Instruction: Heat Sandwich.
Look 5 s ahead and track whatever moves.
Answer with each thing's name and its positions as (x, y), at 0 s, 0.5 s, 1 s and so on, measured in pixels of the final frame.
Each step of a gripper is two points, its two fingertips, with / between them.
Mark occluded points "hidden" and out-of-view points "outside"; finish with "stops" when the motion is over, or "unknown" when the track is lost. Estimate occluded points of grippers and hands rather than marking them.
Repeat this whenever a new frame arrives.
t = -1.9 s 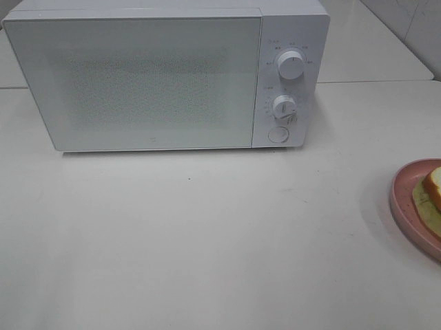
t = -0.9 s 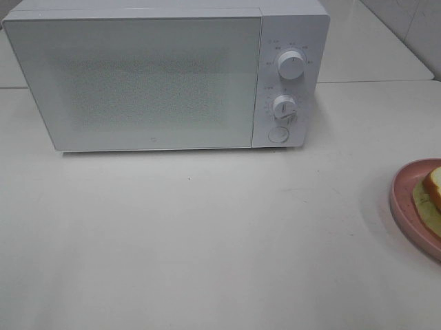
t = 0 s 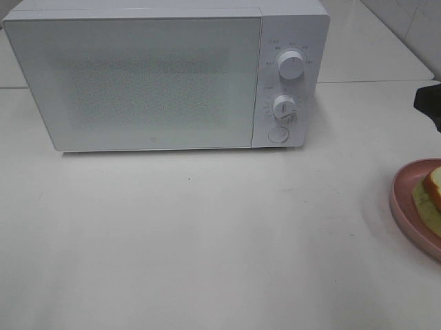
black robot gripper: outside outside (332, 107)/(336, 107) (302, 123)/(307, 123) (294, 136)/(298, 136) (299, 141)/(301, 139) (303, 145)/(304, 143) (305, 150)/(305, 147) (307, 155)/(307, 153) (289, 146)/(290, 144) (279, 138)/(280, 135)

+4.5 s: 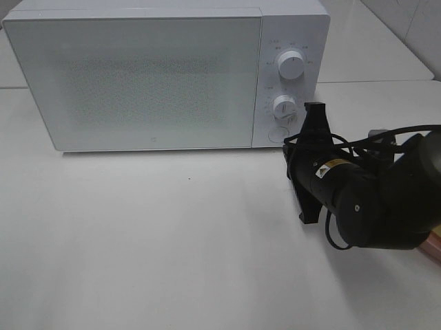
white microwave door: (143, 84) (143, 84) (143, 84) (143, 84) (143, 84) (128, 113) (104, 136) (79, 156) (74, 159) stops
black robot gripper: (289, 146)/(290, 144) (279, 138)/(280, 135) (278, 137)/(279, 134) (279, 136)/(279, 133) (279, 135)/(279, 132) (277, 135)/(277, 132) (277, 134)/(278, 131) (278, 132)/(278, 130) (284, 129)/(285, 127) (284, 148)/(285, 145) (287, 190)/(301, 188)

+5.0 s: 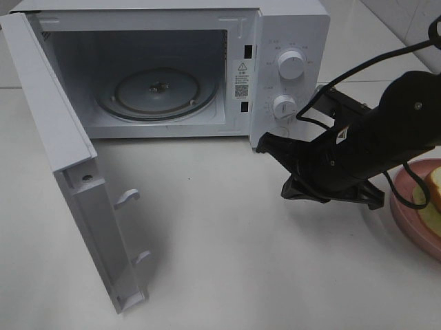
black robot gripper: (287, 190)/(301, 188) (313, 196)/(344, 186) (338, 202)/(386, 184) (363, 208)/(429, 182) (365, 220)/(429, 198) (366, 232)/(429, 213) (369, 242)/(427, 226) (379, 243)/(420, 231) (400, 237)/(413, 231) (407, 237)/(414, 232) (408, 237)/(415, 232)

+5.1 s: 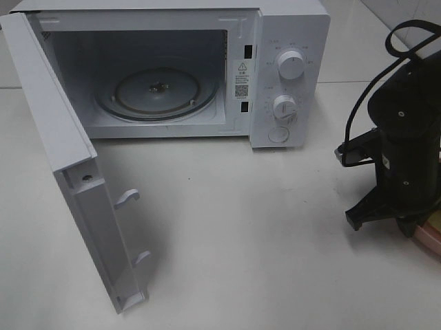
pink plate with sandwich: (440, 205) (440, 195) (440, 188) (435, 190) (423, 192) (384, 197) (346, 198) (310, 196) (275, 190) (259, 178) (245, 170)
black robot gripper: (409, 237)/(415, 232) (408, 230)/(414, 225) (418, 233)/(423, 227) (412, 233)/(417, 226) (404, 235)/(409, 226) (386, 240)/(389, 231) (364, 241)/(367, 231) (340, 238)/(343, 228) (316, 232)/(319, 223) (302, 217)/(306, 208) (290, 204)/(294, 196)

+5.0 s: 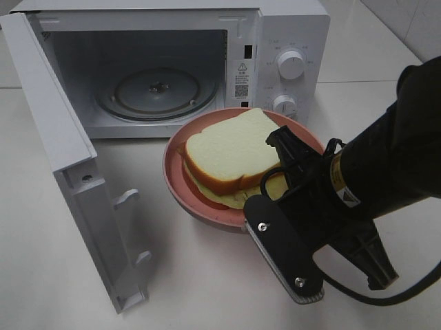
pink plate with sandwich: (245, 170) (240, 165) (232, 162) (213, 152) (182, 135) (165, 119) (158, 106) (156, 97) (155, 88) (152, 86) (153, 91)
black robot gripper: (290, 204)/(294, 196) (292, 194)/(296, 186) (287, 189)/(292, 181) (265, 177)/(269, 169) (227, 157)/(231, 149) (203, 138)/(206, 131) (189, 125)/(192, 118) (183, 116)/(185, 110) (176, 107)/(178, 101) (171, 105)/(173, 99) (172, 111)/(174, 105)

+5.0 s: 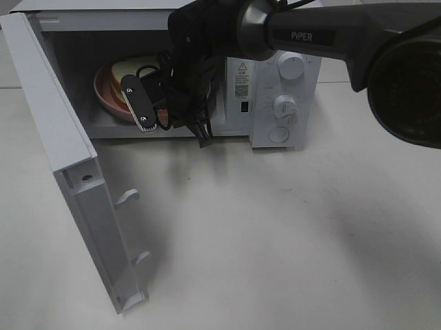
black robot gripper: (172, 111)/(174, 105) (170, 120)/(178, 100) (180, 124)/(188, 99) (195, 134)/(202, 104) (215, 150)/(221, 116) (242, 167)/(249, 133) (275, 186)/(287, 153) (323, 209)/(337, 173) (366, 228)/(379, 184) outside outside

